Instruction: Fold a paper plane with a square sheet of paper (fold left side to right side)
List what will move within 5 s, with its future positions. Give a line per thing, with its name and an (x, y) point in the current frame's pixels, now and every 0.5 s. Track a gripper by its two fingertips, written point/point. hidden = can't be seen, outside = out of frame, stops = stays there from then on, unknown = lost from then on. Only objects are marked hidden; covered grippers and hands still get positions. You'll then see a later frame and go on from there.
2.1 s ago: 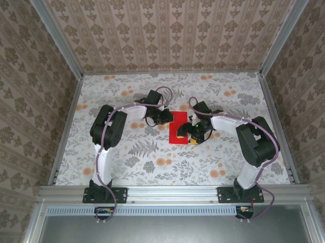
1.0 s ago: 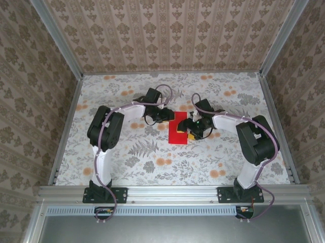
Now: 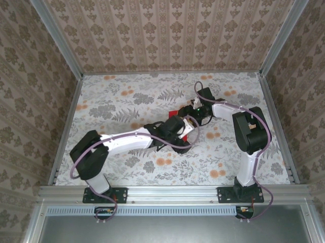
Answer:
robot's left gripper: (179, 136)/(188, 146) (182, 136)/(190, 148) (183, 141)/(184, 142) (182, 138)/(182, 138) (180, 136)/(187, 144) (181, 136)/(184, 140) (182, 138)/(183, 138) (181, 135)/(181, 135) (177, 132)/(177, 132) (176, 132)/(176, 133) (173, 132)/(173, 132)
robot's right gripper: (177, 118)/(184, 124) (177, 118)/(184, 124) (178, 119)/(185, 125) (178, 119)/(185, 125) (177, 117)/(184, 123) (176, 117)/(183, 123) (177, 117)/(184, 123) (178, 110)/(188, 118) (192, 115)/(196, 118) (182, 140)/(182, 140) (183, 141)/(183, 141)

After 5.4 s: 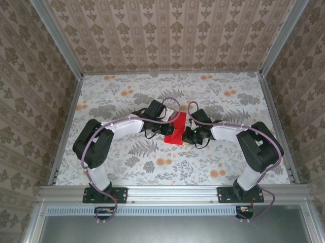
robot's right gripper: (182, 140)/(183, 140) (179, 142)/(180, 142) (181, 142)/(181, 142) (184, 142)/(184, 142) (185, 142)/(185, 142) (185, 142)/(185, 142) (185, 142)/(185, 142) (185, 142)/(185, 142) (184, 143)/(184, 143) (184, 142)/(184, 142) (181, 132)/(181, 132)

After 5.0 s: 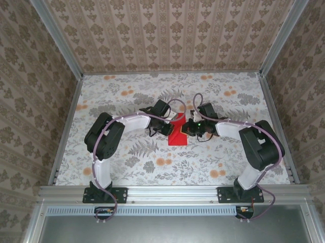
robot's left gripper: (170, 132)/(170, 132) (170, 132)/(170, 132) (170, 132)/(170, 132) (169, 130)/(171, 131) (174, 134)/(176, 135) (175, 142)/(176, 142) (173, 142)/(174, 142) (172, 143)/(172, 144) (168, 148)/(168, 148) (172, 140)/(172, 140) (170, 144)/(170, 144)

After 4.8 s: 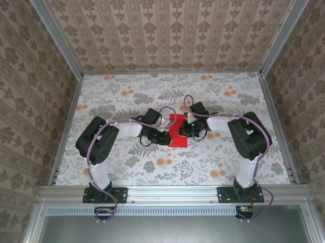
robot's left gripper: (170, 144)/(171, 144) (170, 144)/(170, 144) (170, 144)/(170, 144) (170, 144)/(170, 144) (170, 144)/(170, 144) (170, 144)/(170, 144) (170, 144)/(170, 144) (170, 144)/(170, 144) (170, 144)/(170, 144) (169, 143)/(171, 144) (167, 130)/(172, 131)
robot's right gripper: (179, 134)/(179, 134) (179, 132)/(179, 132) (174, 141)/(174, 141) (175, 141)/(175, 141) (174, 138)/(174, 138) (175, 139)/(175, 139) (175, 139)/(175, 139) (179, 136)/(179, 136) (187, 131)/(187, 131) (189, 129)/(189, 129) (189, 118)/(199, 121)

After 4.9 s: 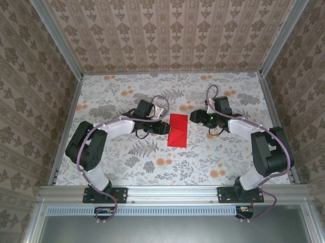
red folded paper: (178, 131) (178, 131) (177, 130) (177, 118) (179, 87) (171, 85) (170, 87) (163, 112) (160, 126) (167, 131) (170, 130)
robot's left gripper: (165, 130)/(170, 131) (170, 131)/(171, 131) (168, 130)/(168, 130) (157, 123)/(164, 123) (153, 96)/(159, 97) (164, 89)/(166, 91) (164, 92)/(164, 92) (162, 115)/(162, 115) (159, 128)/(160, 128) (170, 131)/(172, 132) (169, 121)/(177, 121)
robot's right gripper: (190, 118)/(199, 121) (187, 119)/(196, 123) (177, 130)/(183, 132) (176, 124)/(176, 124) (180, 91)/(180, 91) (173, 91)/(173, 91) (179, 93)/(180, 92) (213, 100)/(232, 103) (226, 105)/(246, 110) (222, 108)/(242, 112) (205, 112)/(217, 114)

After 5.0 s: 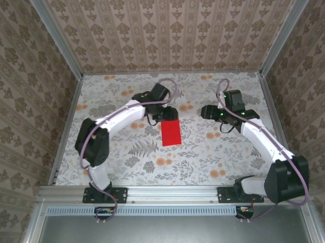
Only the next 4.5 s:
robot's left gripper: (167, 119)/(175, 119) (156, 127)/(162, 125) (158, 130)/(164, 127) (161, 135)/(167, 132) (163, 134)/(165, 133) (164, 133)/(164, 133) (165, 133)/(166, 133) (166, 133)/(166, 133) (159, 132)/(163, 129) (165, 119)/(165, 119)
robot's right gripper: (203, 112)/(214, 114) (171, 119)/(179, 120) (171, 124)/(178, 124) (172, 124)/(178, 125) (172, 124)/(178, 125) (174, 127)/(184, 125) (167, 152)/(175, 142) (165, 146)/(169, 141) (168, 144)/(168, 144) (165, 145)/(165, 145)

